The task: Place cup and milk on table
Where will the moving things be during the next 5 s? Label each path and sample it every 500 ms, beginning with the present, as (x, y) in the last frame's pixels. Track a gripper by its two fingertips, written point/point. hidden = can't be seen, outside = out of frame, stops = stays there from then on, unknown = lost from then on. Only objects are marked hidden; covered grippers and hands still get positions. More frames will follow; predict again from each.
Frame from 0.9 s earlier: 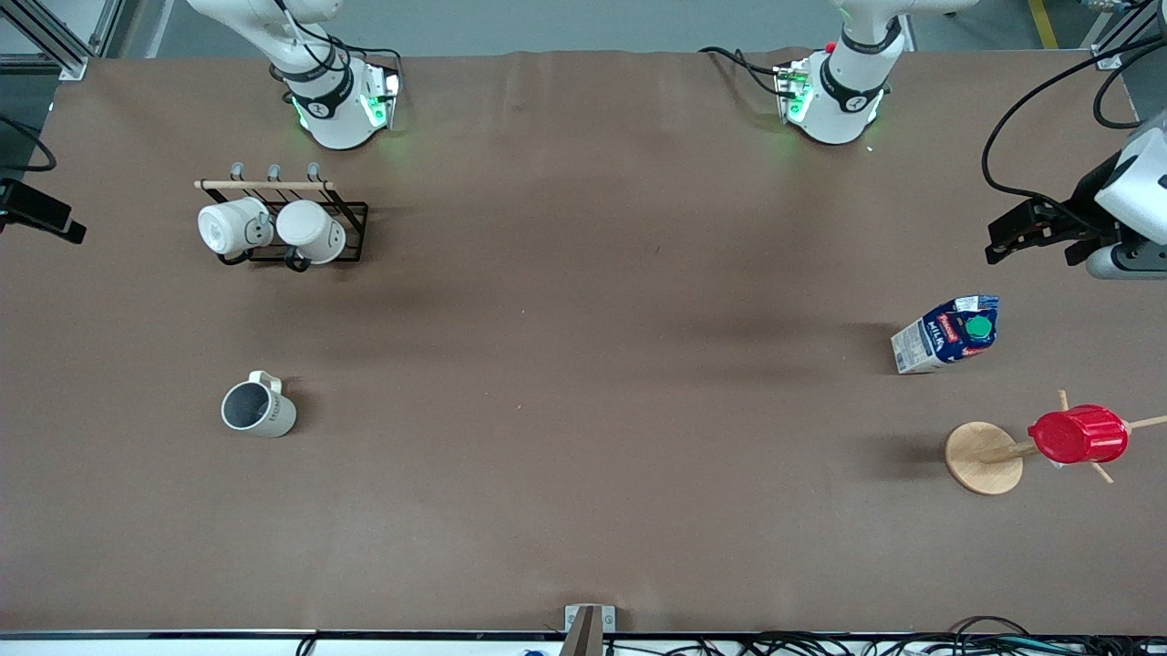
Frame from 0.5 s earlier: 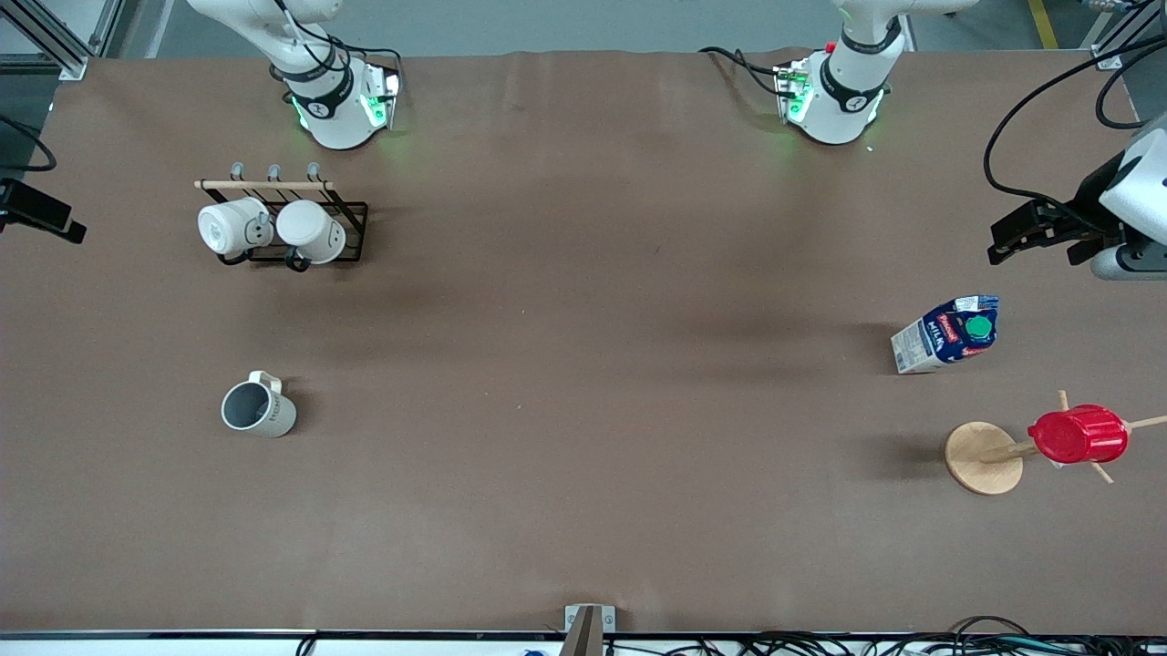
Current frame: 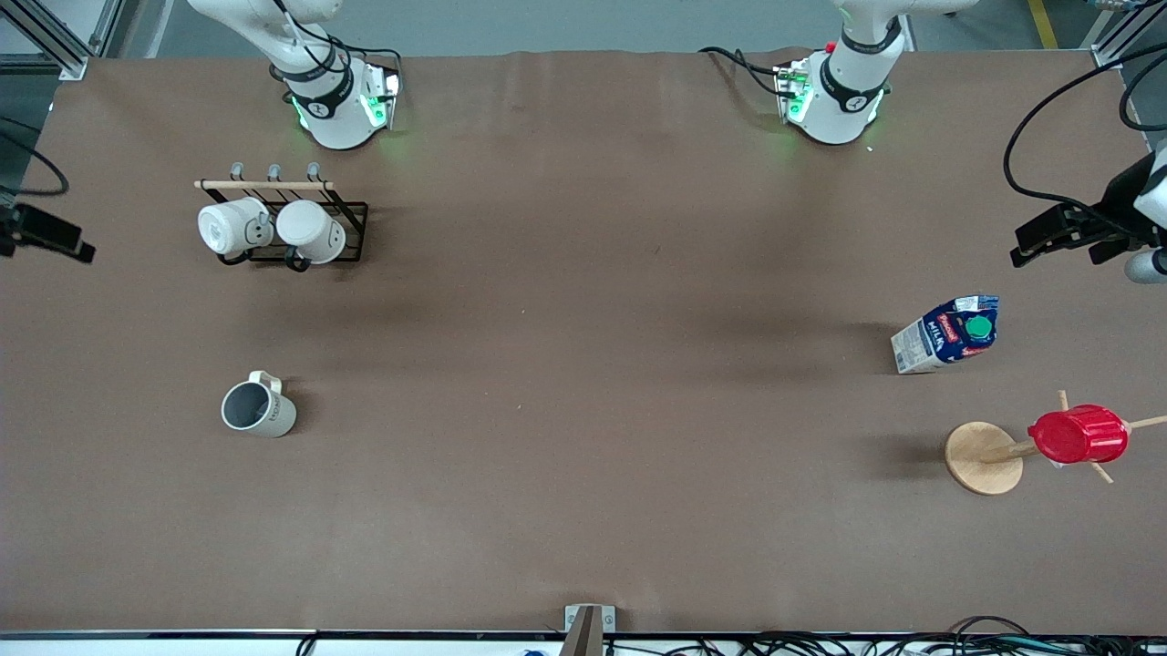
grey-white mug: (259, 405) (259, 405) (259, 405) (259, 405) (257, 405) (332, 386) (478, 364) (558, 350) (583, 340) (608, 330) (613, 328)
blue and white milk carton: (945, 335) (945, 335) (945, 335) (945, 335) (945, 335) (948, 335) (958, 335) (917, 337) (847, 340) (777, 342) (713, 316)
robot's left gripper: (1017, 262)/(1089, 259) (1004, 305)/(1069, 299) (976, 321)/(1034, 314) (955, 336)/(1009, 329) (944, 332)/(997, 325) (952, 331)/(995, 326) (973, 329)/(996, 326) (984, 332)/(1007, 331) (891, 336)/(916, 339) (790, 326)/(814, 328) (720, 300)/(743, 303)
robot's right gripper: (19, 256)/(92, 261) (125, 382)/(182, 386) (188, 405)/(240, 402) (211, 413)/(251, 411) (234, 415)/(236, 414) (257, 396)/(260, 397) (455, 366)/(458, 366) (581, 342)/(583, 342) (595, 328)/(598, 328) (582, 329)/(614, 331) (442, 348)/(502, 368)

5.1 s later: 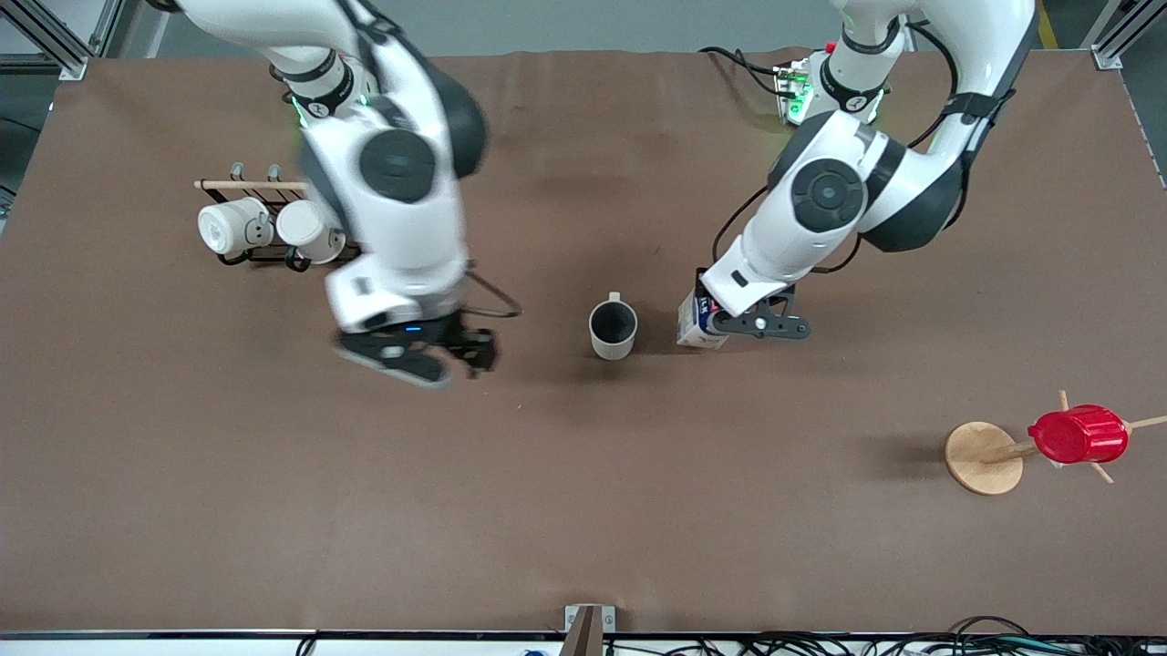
blue and white milk carton: (706, 312) (683, 318) stops
robot's left gripper: (715, 300)/(738, 303) (685, 311)/(707, 312) (682, 307)/(704, 308) (678, 308)/(700, 310) (672, 306)/(694, 310) (659, 310)/(706, 316) (668, 303)/(727, 308) (767, 313)/(833, 305) (884, 284)/(955, 279) (926, 248)/(998, 247) (973, 244)/(1049, 246)
robot's right gripper: (410, 349)/(471, 371) (139, 320)/(208, 345) (42, 243)/(119, 260) (67, 250)/(140, 261) (56, 251)/(130, 262) (50, 249)/(122, 261) (51, 250)/(124, 261) (55, 246)/(127, 257) (49, 236)/(122, 247) (40, 242)/(113, 254) (30, 245)/(104, 257)

